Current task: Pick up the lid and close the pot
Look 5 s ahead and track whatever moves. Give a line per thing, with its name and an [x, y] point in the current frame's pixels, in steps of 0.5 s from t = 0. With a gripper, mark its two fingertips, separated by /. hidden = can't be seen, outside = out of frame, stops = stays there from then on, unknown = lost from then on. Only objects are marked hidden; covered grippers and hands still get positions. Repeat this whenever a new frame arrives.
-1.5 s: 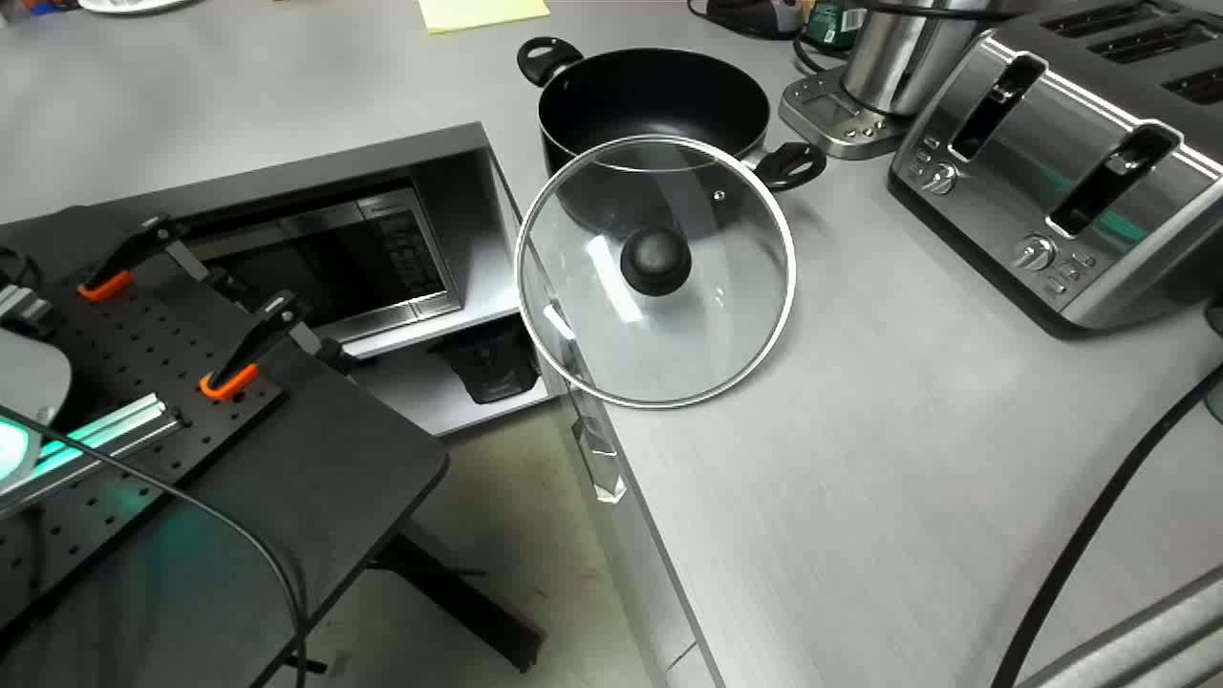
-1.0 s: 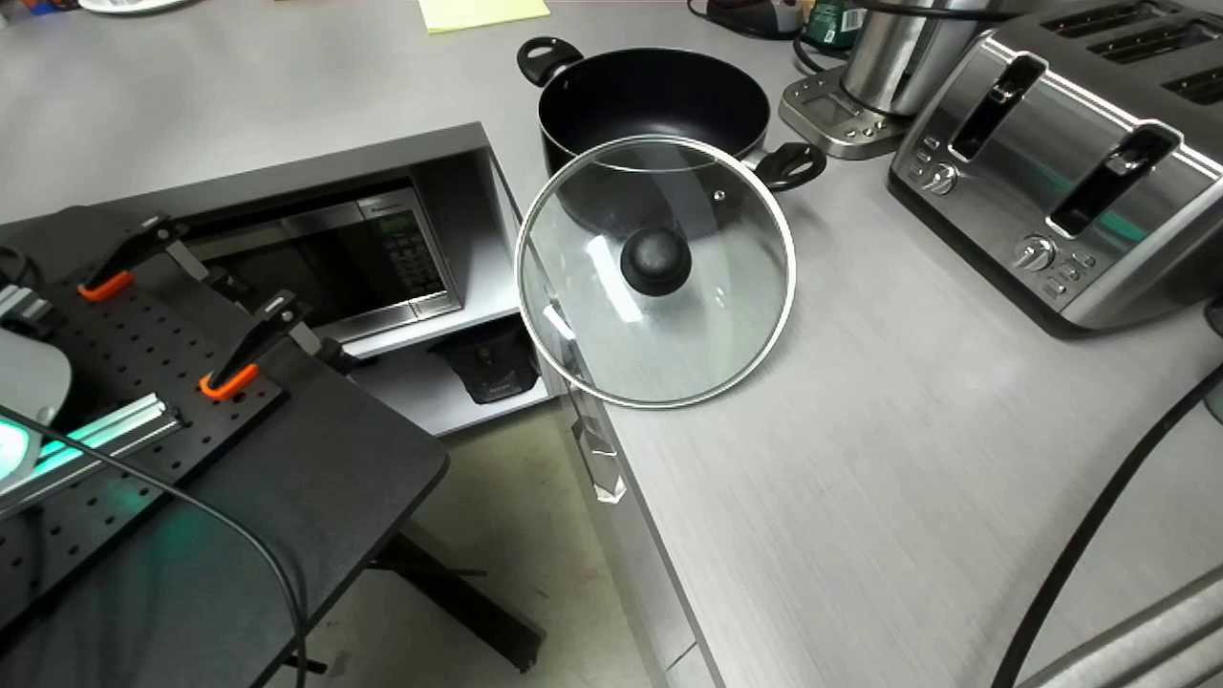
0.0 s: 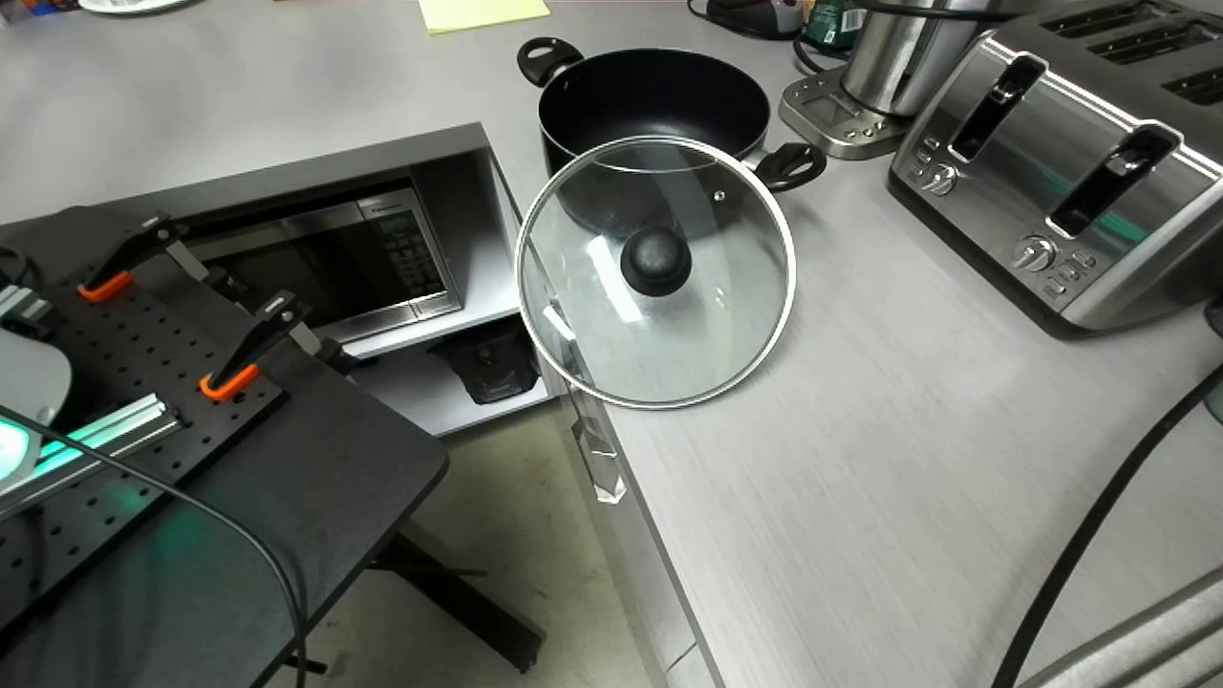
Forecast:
gripper: outside outside outside [417, 4]/outside [479, 69]/outside [538, 149]/[509, 32] [566, 218]/[566, 104] [571, 270]/[591, 161] [594, 304]/[627, 200] [636, 313]/[667, 214] [661, 303]/[680, 212]

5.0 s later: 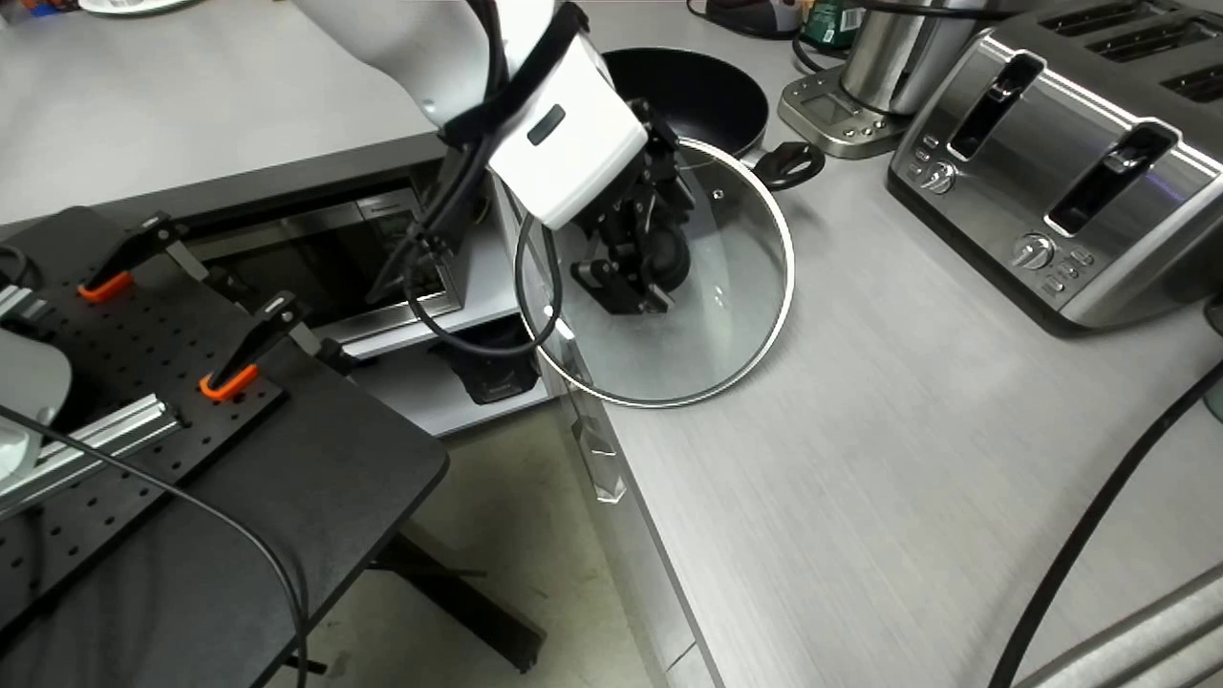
glass lid with black knob: [655, 269] [649, 259] [643, 249] [635, 238] [629, 223] [624, 212] [606, 189] [577, 135] [548, 81] [536, 39] [535, 11]
black pot with two handles: [655, 138] [652, 133] [648, 128] [645, 121] [642, 112] stops
gripper: [661, 303]/[680, 212] [680, 292]/[693, 201] [678, 269]/[680, 179] [650, 260]/[647, 171] [635, 244]/[631, 179] [632, 219]/[628, 172] [607, 215]/[599, 168] [584, 185]/[571, 137] [558, 82]/[534, 37] outside outside

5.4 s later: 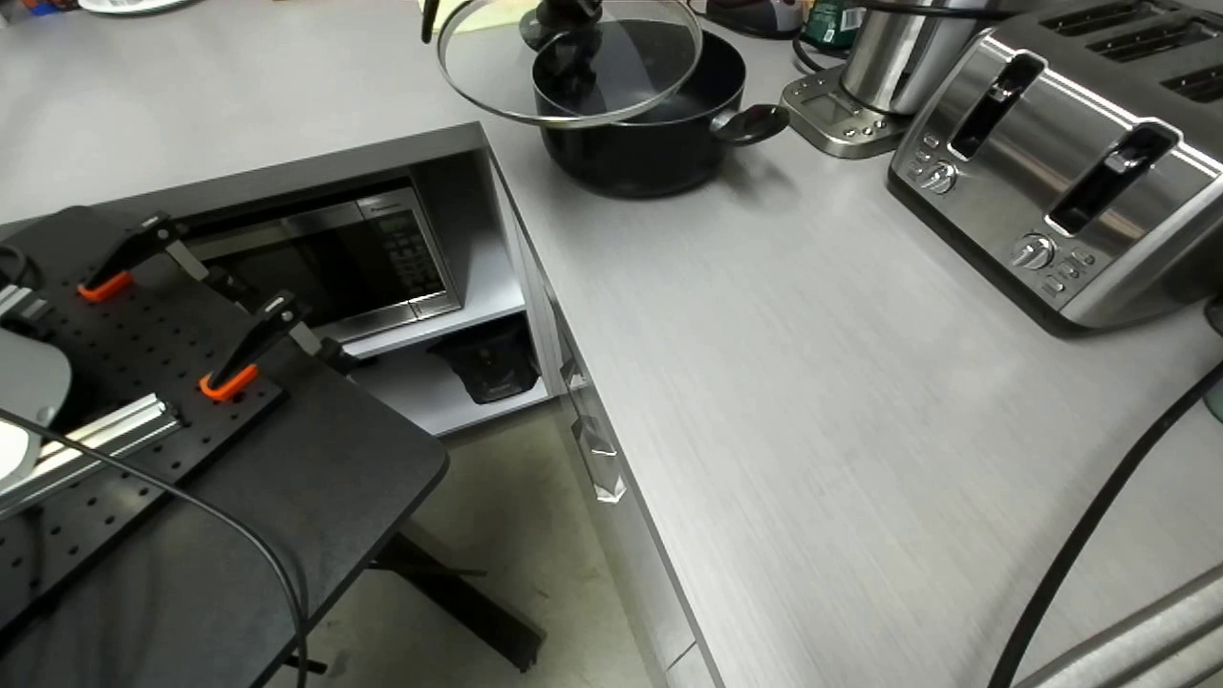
glass lid with black knob: [569, 44] [622, 37] [640, 19] [622, 10] [613, 10] [618, 23] [627, 34] [633, 50] [635, 57] stops
gripper: [592, 1]/outside outside outside outside outside outside outside [659, 13]/outside [661, 18]/[630, 4] stops

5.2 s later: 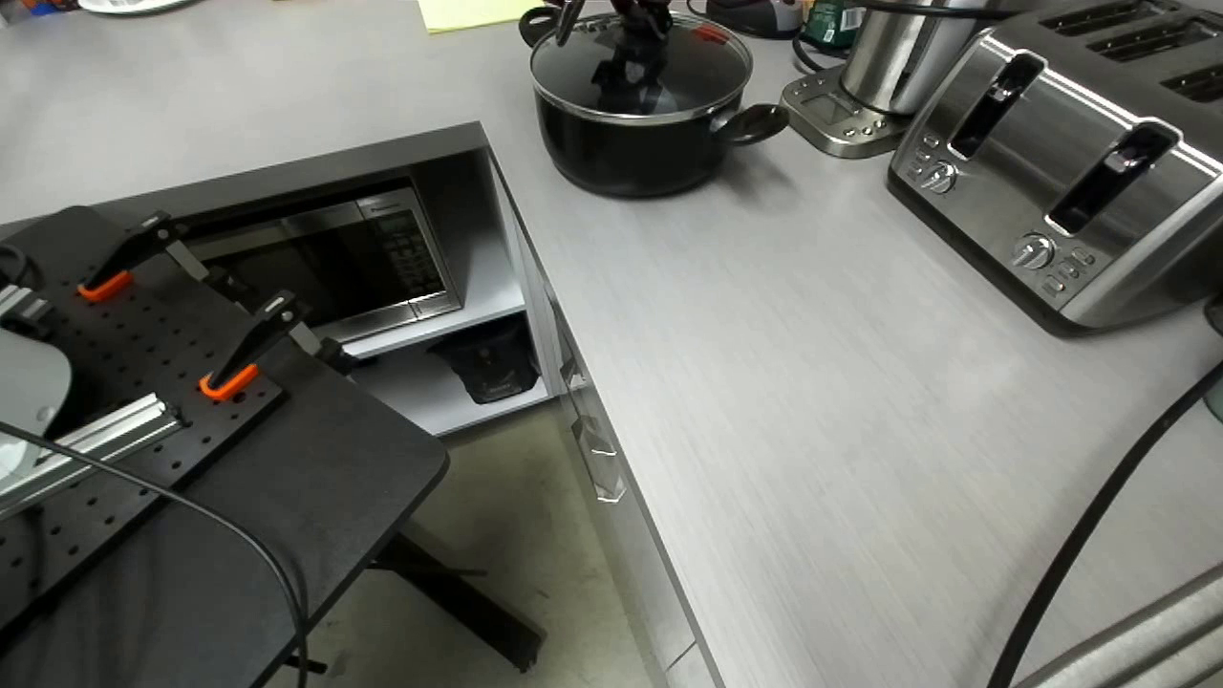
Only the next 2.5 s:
gripper: [664, 25]/[634, 12] [661, 23]/[630, 11] [662, 22]/[631, 11] [652, 20]/[622, 8] [649, 18]/[618, 5] outside

